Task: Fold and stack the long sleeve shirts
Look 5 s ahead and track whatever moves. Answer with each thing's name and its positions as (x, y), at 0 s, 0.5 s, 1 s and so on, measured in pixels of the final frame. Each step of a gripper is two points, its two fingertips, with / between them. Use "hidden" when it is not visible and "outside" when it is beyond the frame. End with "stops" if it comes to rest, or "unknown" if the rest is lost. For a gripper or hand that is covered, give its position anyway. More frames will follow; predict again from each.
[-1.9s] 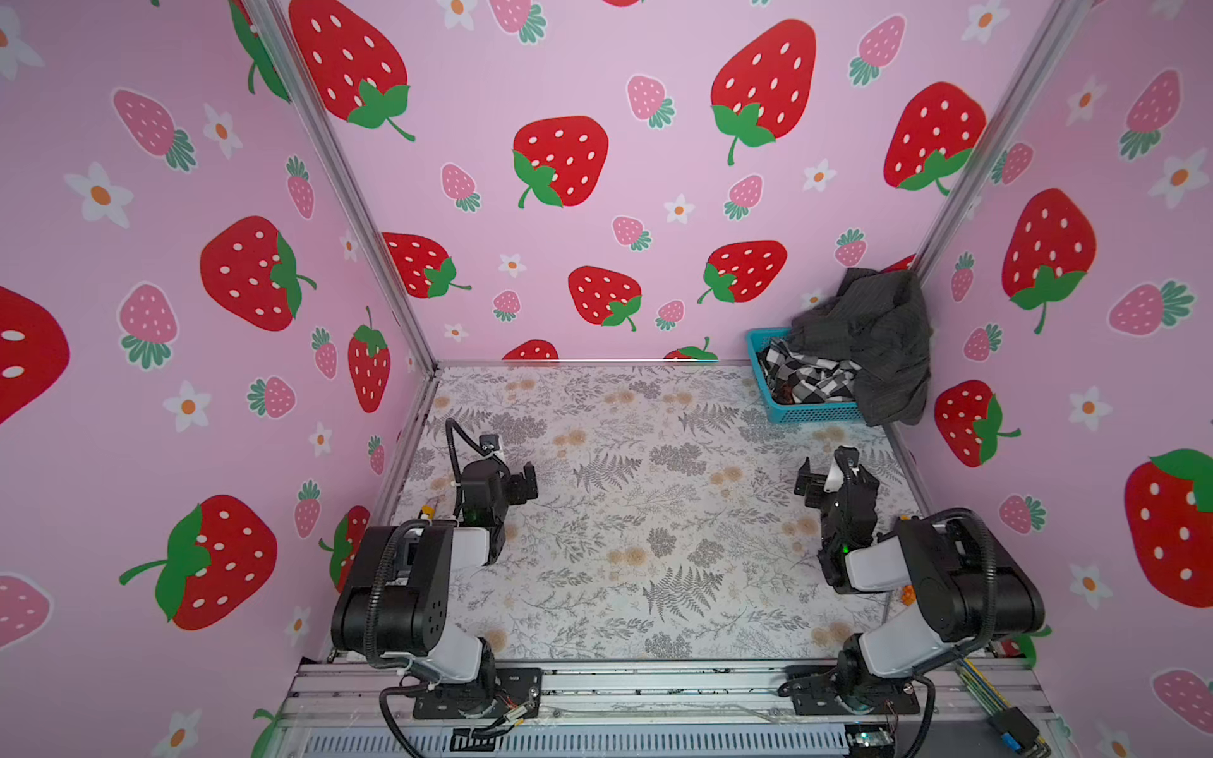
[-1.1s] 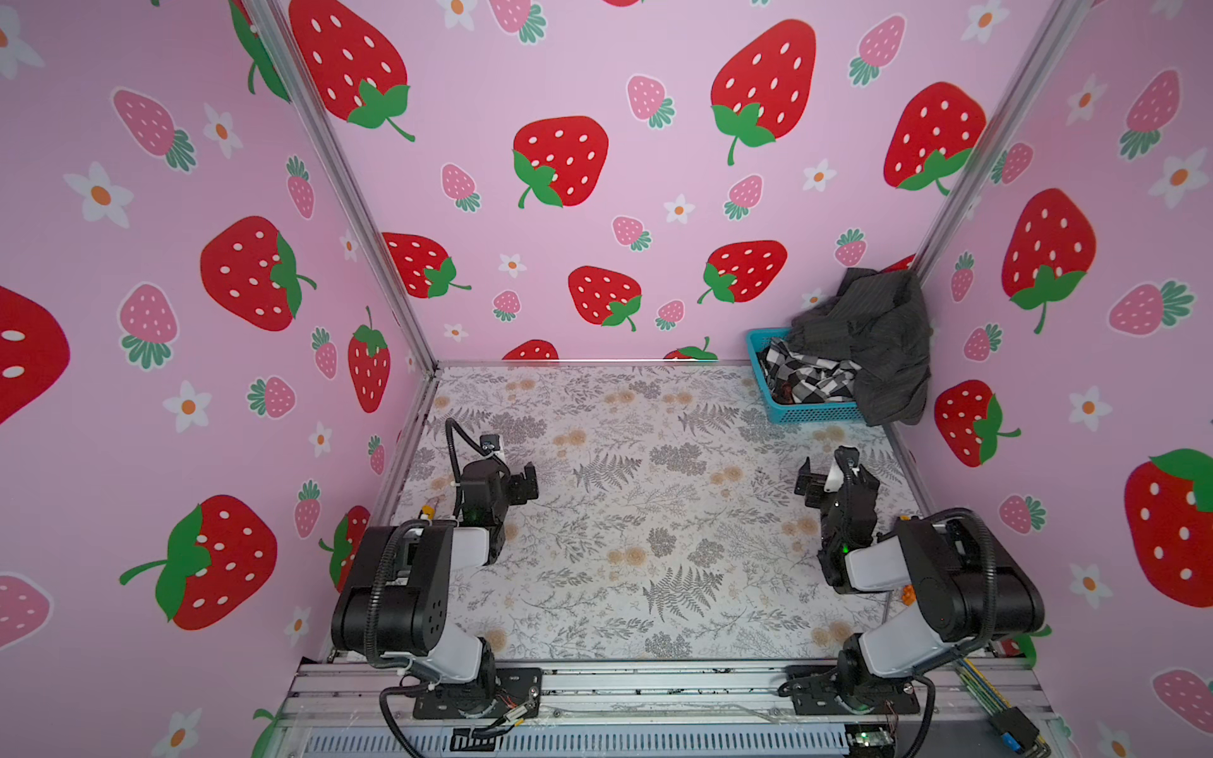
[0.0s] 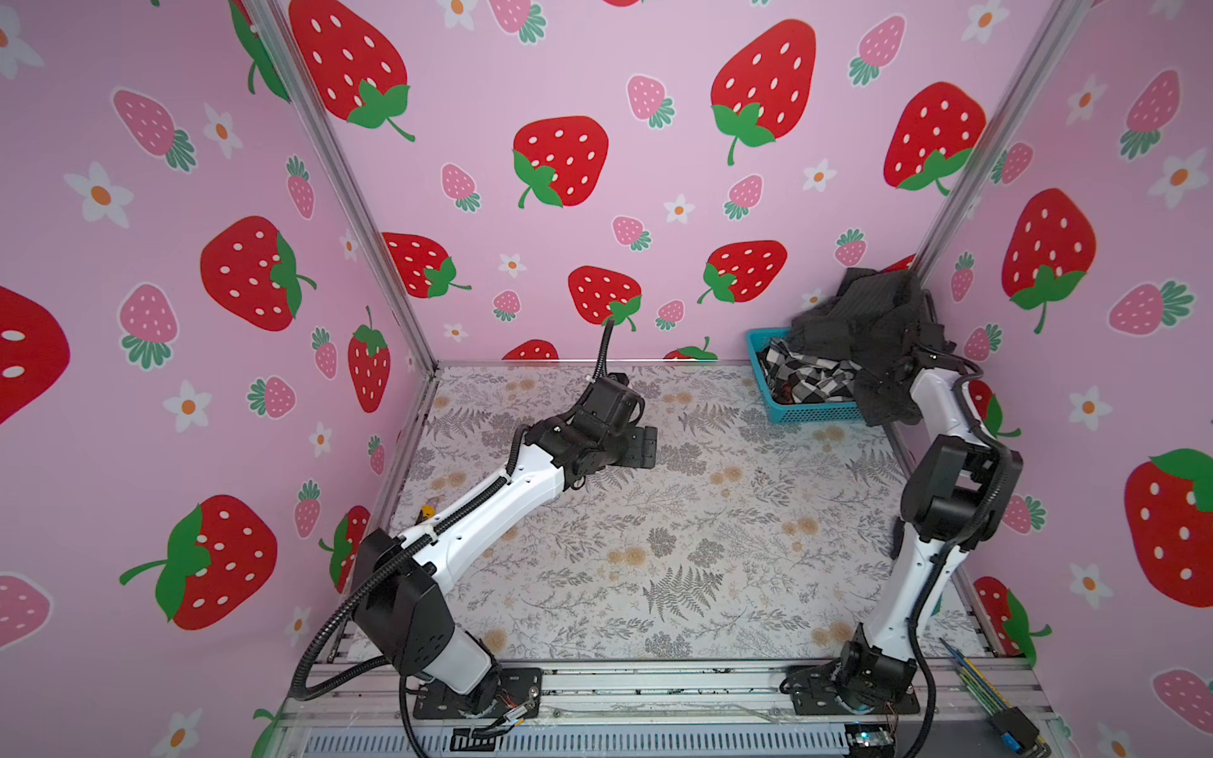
dark gray long sleeve shirt: (876, 337) (876, 337) (876, 335) (748, 417) (669, 472) (665, 488) (663, 495) (666, 489) (679, 460) (704, 456) (734, 484)
robot's left gripper: (608, 440)/(653, 443) (622, 441)/(656, 442) (616, 434)/(649, 434) (568, 406)/(601, 397) (555, 424)/(592, 415) (562, 490)/(599, 479) (552, 508)/(581, 489) (556, 504)/(583, 487) (551, 447)/(580, 430) (609, 417)/(645, 415) (618, 446)/(660, 446)
robot's right gripper: (893, 391)/(931, 410) (904, 407)/(917, 413) (898, 371)/(898, 371) (696, 314)/(696, 314) (726, 402)/(726, 402) (685, 487)/(718, 477) (615, 566)/(641, 554) (610, 563)/(627, 558) (604, 446)/(604, 445) (748, 333)/(748, 333) (797, 383)/(798, 383)

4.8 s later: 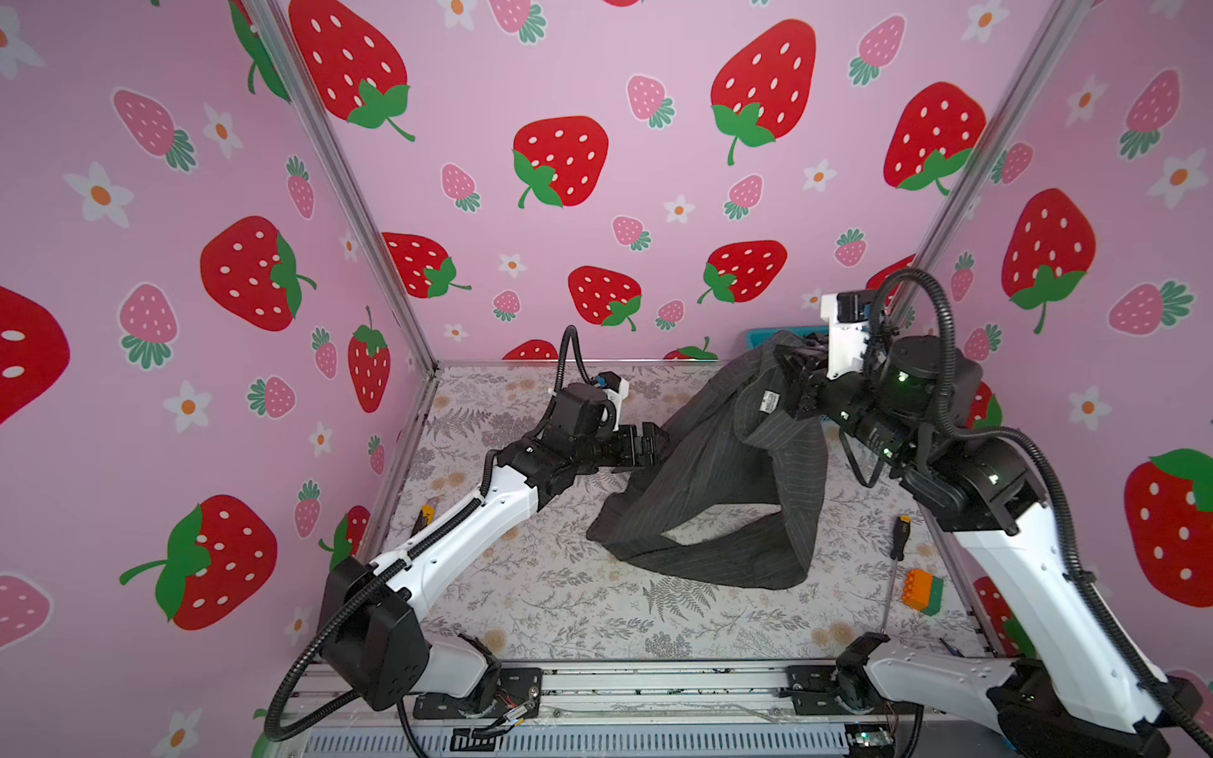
dark gray long sleeve shirt: (732, 474) (738, 501) (739, 506) (739, 506) (735, 495) (712, 454) (651, 385) (645, 465) (675, 537) stops
robot's left gripper: (626, 437)/(667, 436) (632, 460)/(673, 465) (621, 484)/(655, 487) (629, 490)/(655, 486) (645, 487)/(646, 487) (568, 376)/(569, 376) (384, 325)/(385, 325) (479, 378)/(511, 356) (507, 505)/(544, 481) (552, 570)/(586, 548) (574, 556)/(575, 556)
robot's right gripper: (779, 348)/(780, 348) (822, 416)/(823, 417) (835, 416)/(836, 416) (830, 412)/(831, 412) (830, 411)/(831, 411) (813, 364)/(814, 364) (894, 260)/(895, 260) (776, 323)/(777, 323) (750, 420)/(750, 420) (751, 414)/(751, 414) (758, 410)/(758, 410)

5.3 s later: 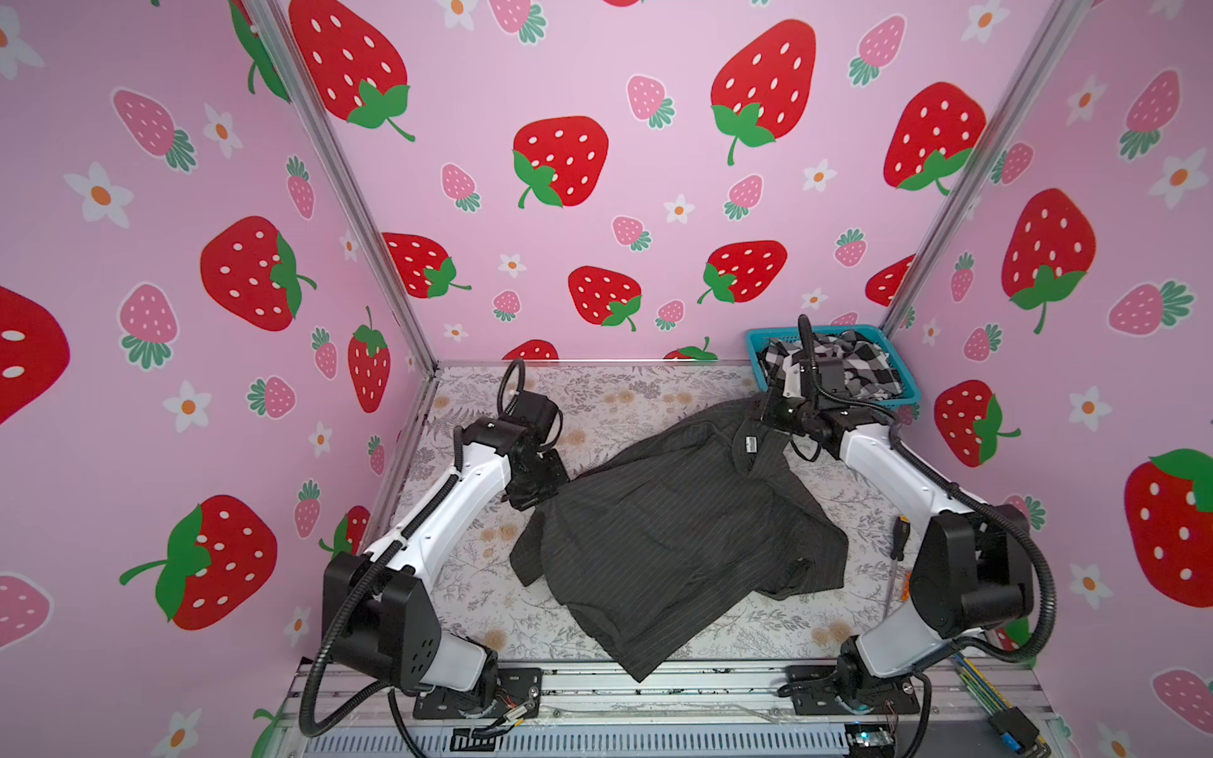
dark gray long sleeve shirt: (679, 531) (625, 481) (631, 483) (629, 480) (627, 477) (625, 472) (622, 466) (617, 458) (629, 462) stops
robot's left gripper: (550, 493)/(550, 493) (503, 411)/(510, 405) (520, 457)/(555, 437) (551, 549)/(573, 534) (547, 522)/(556, 513) (538, 505)/(546, 497) (534, 506)/(542, 499) (531, 503)/(537, 498) (518, 508)/(538, 493) (506, 564)/(543, 538) (526, 567)/(543, 553)
robot's right gripper: (758, 405)/(758, 405) (735, 375)/(743, 379) (736, 411)/(769, 418) (738, 528)/(773, 531) (705, 541)/(743, 536) (646, 551)/(679, 533) (668, 557)/(668, 557) (785, 456)/(785, 456) (786, 469)/(831, 475) (761, 554)/(801, 555) (808, 520)/(809, 520)

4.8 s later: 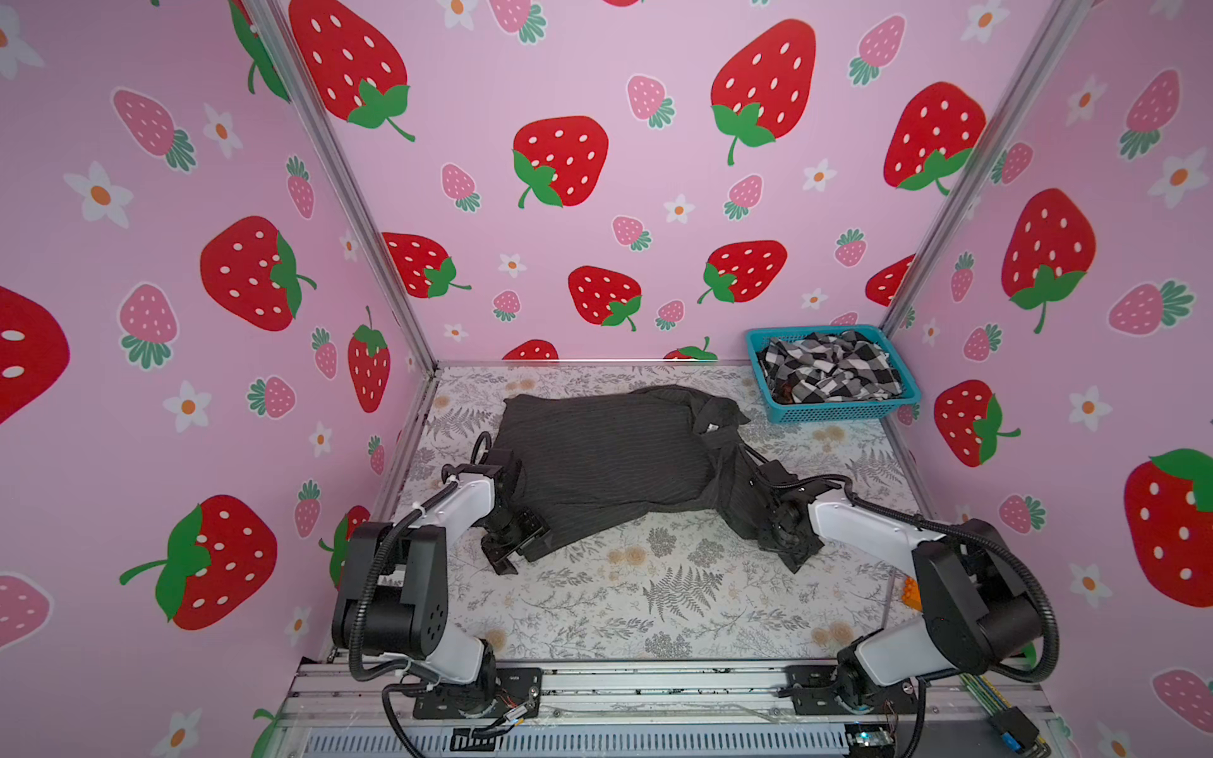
dark gray long sleeve shirt: (629, 462) (635, 462) (640, 467) (641, 468) (641, 468) (641, 468) (641, 439) (636, 411) (622, 425) (631, 457) (631, 458)
robot's left gripper: (518, 571)/(548, 547) (533, 560)/(534, 560) (515, 541)/(516, 541) (520, 557)/(520, 556) (521, 553)/(522, 553) (528, 551)/(528, 551) (553, 503)/(553, 503) (558, 448)/(558, 447) (532, 492)/(532, 492) (526, 499)/(526, 499) (526, 506)/(527, 506)
robot's right gripper: (784, 544)/(784, 544) (876, 481)/(876, 481) (876, 462)/(918, 481) (769, 531)/(805, 547) (800, 471)/(834, 494) (811, 458)/(811, 458) (715, 472)/(715, 472) (729, 408)/(729, 408) (643, 526)/(643, 526) (661, 532)/(698, 507) (708, 458)/(734, 451)

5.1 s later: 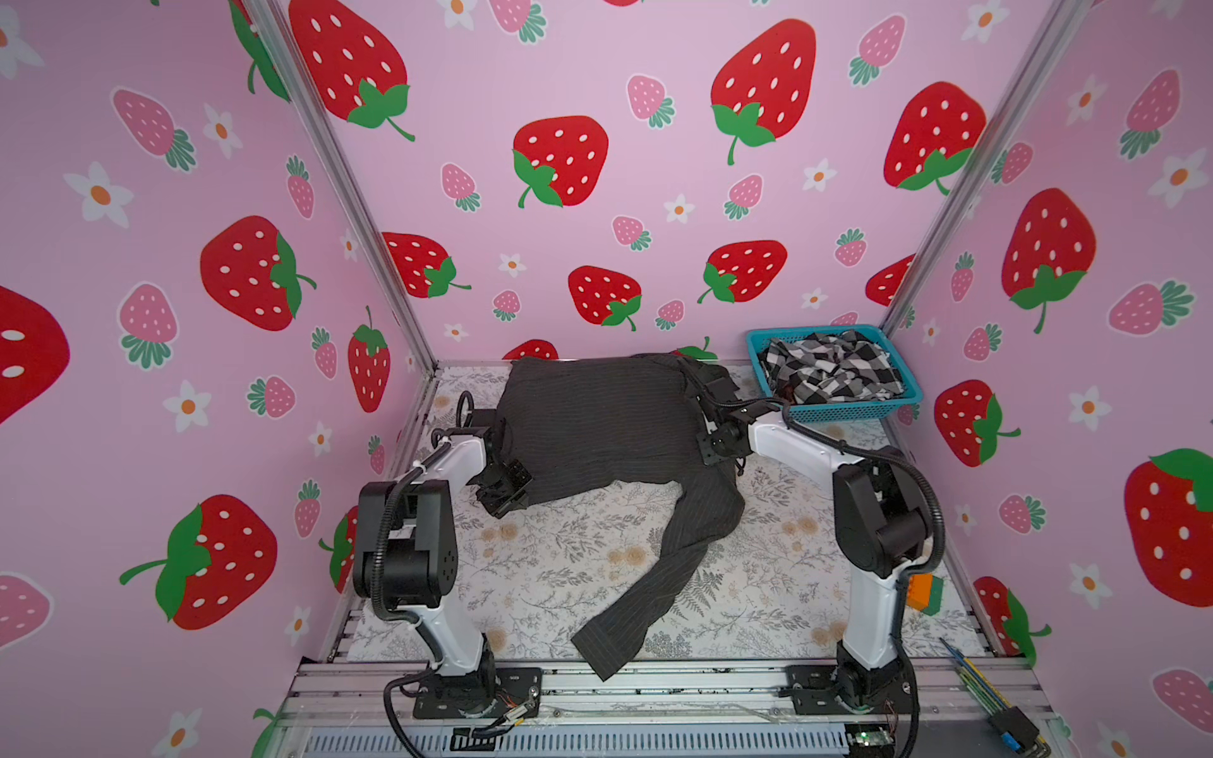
dark gray long sleeve shirt: (631, 459) (631, 460) (631, 468) (639, 485) (639, 485) (642, 487) (644, 491) (644, 485) (643, 480) stops
robot's left gripper: (526, 506)/(526, 506) (523, 509)/(524, 509) (513, 515)/(513, 515) (508, 529)/(509, 528) (513, 530)/(513, 530) (512, 525)/(512, 525) (508, 540)/(508, 540) (508, 498)/(508, 498) (512, 498)/(512, 498) (508, 468)/(508, 468) (497, 485)/(512, 466)
robot's right gripper: (707, 452)/(730, 446) (708, 458)/(720, 454) (736, 453)/(736, 453) (752, 491)/(767, 498) (751, 514)/(769, 523) (756, 521)/(757, 521) (771, 521)/(771, 521) (754, 462)/(754, 462) (743, 461)/(743, 461) (744, 452)/(744, 452) (742, 444)/(765, 454)

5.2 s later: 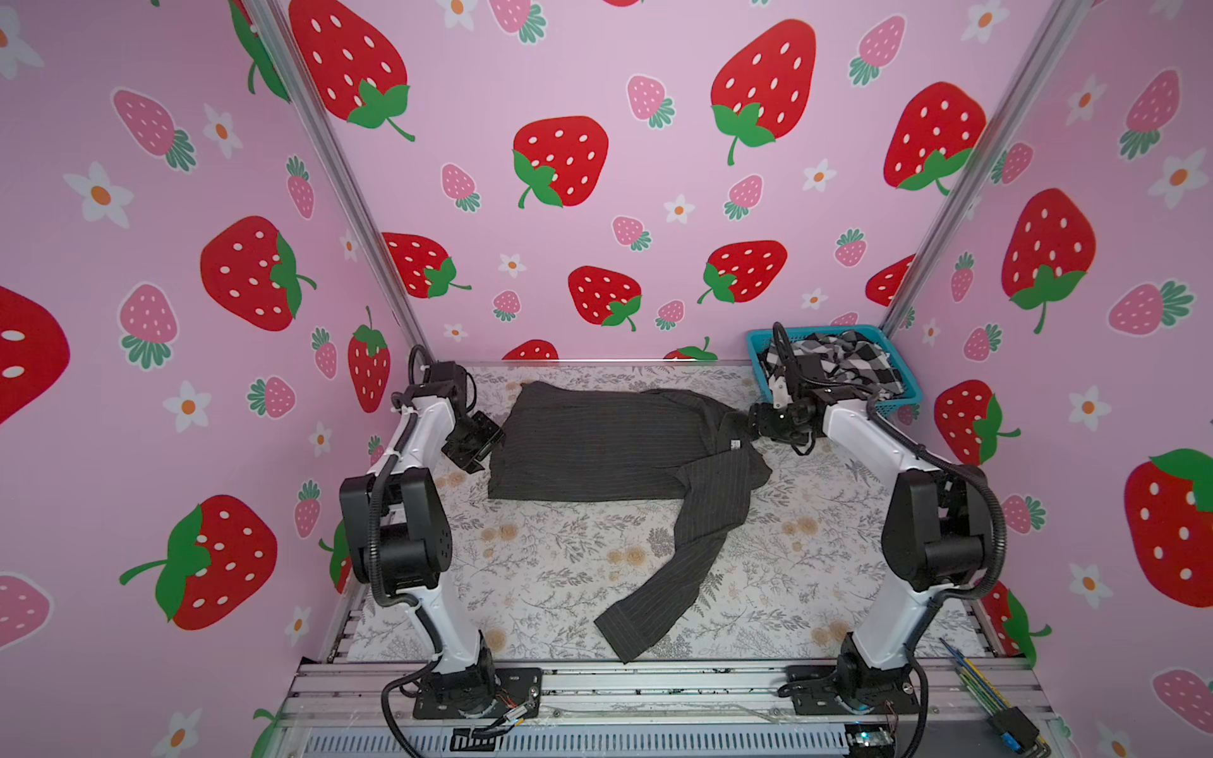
dark gray long sleeve shirt: (643, 474) (643, 475) (642, 481) (641, 494) (640, 498) (639, 498) (634, 503) (624, 510) (622, 509) (628, 505) (635, 502)
robot's left gripper: (486, 466)/(504, 447) (544, 469)/(544, 469) (535, 478)/(535, 477) (503, 508)/(503, 508) (501, 512)/(506, 508) (561, 434)/(567, 431) (532, 455)/(533, 455) (516, 464)/(526, 455) (524, 487)/(531, 481) (514, 518)/(519, 513) (518, 506)/(538, 492)
robot's right gripper: (743, 430)/(772, 434) (700, 438)/(722, 433) (726, 454)/(732, 453) (750, 441)/(753, 440) (766, 477)/(771, 478) (737, 477)/(766, 475) (775, 483)/(775, 483) (764, 488)/(793, 492) (682, 511)/(714, 497) (741, 510)/(741, 510) (732, 500)/(763, 499)

